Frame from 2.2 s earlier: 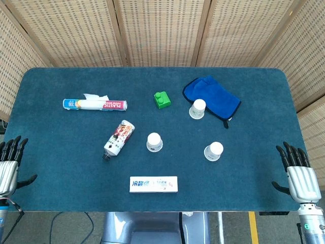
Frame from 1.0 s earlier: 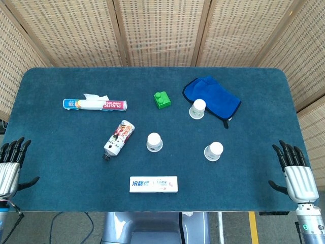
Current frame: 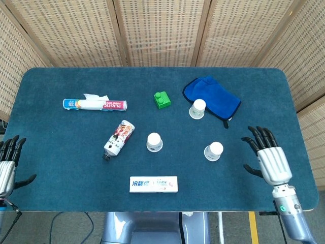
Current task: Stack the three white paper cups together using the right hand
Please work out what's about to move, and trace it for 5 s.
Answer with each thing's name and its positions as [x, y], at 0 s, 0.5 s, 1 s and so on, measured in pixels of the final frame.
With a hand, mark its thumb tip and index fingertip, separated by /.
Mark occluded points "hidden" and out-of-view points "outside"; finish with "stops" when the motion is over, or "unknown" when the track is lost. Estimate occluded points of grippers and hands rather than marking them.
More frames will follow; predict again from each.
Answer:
white paper cup: [154, 142] [154, 142] [154, 142] [154, 142] [155, 143] [155, 140] [173, 133] [200, 137] [213, 143] [215, 146] [213, 150]
left robot hand: [36, 175]/[26, 138] [34, 171]/[23, 135] [35, 169]/[23, 133] [37, 170]/[26, 134] [39, 171]/[28, 135] [39, 171]/[29, 135] [42, 173]/[33, 137] [44, 175]/[37, 139] [45, 176]/[38, 140] stops
right robot hand: [244, 165]/[241, 138] [190, 146]/[180, 120] [159, 144]/[147, 120] [156, 143]/[147, 124] [157, 144]/[150, 127] [158, 141]/[150, 124] [178, 135]/[169, 117] [204, 138]/[196, 119] [218, 144]/[210, 125] [221, 146]/[214, 127] [222, 147]/[214, 128]

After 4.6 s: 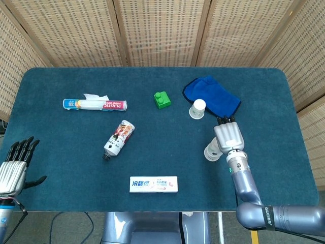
white paper cup: [198, 109] [198, 109] hidden hidden [198, 109] [198, 109] [196, 108] [196, 107] [206, 113] [219, 133] [219, 143]
left robot hand: [46, 176]/[39, 140] [46, 176]/[39, 140] [45, 175]/[37, 138] [43, 173]/[35, 137] [44, 171]/[36, 135] [46, 171]/[38, 136] [47, 172]/[39, 136] [48, 173]/[42, 137] [51, 177]/[47, 141] [54, 180]/[50, 144] [55, 181]/[52, 145]
right robot hand: [221, 146]/[214, 128] [222, 147]/[214, 128] [207, 139]/[199, 116] [193, 129]/[186, 104] [194, 116]/[189, 92] [200, 115]/[194, 92] [199, 113]/[193, 91] [200, 112]/[193, 90] [212, 117]/[204, 97] [225, 136]/[218, 116] [225, 145]/[218, 125]

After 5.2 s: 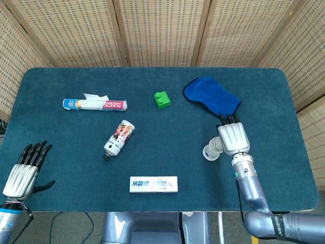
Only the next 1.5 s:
white paper cup: [218, 144] [217, 146] [214, 148] [213, 149]
right robot hand: [224, 145]/[217, 126] [222, 148]/[214, 128] [223, 151]/[214, 126] [231, 156]/[222, 123]

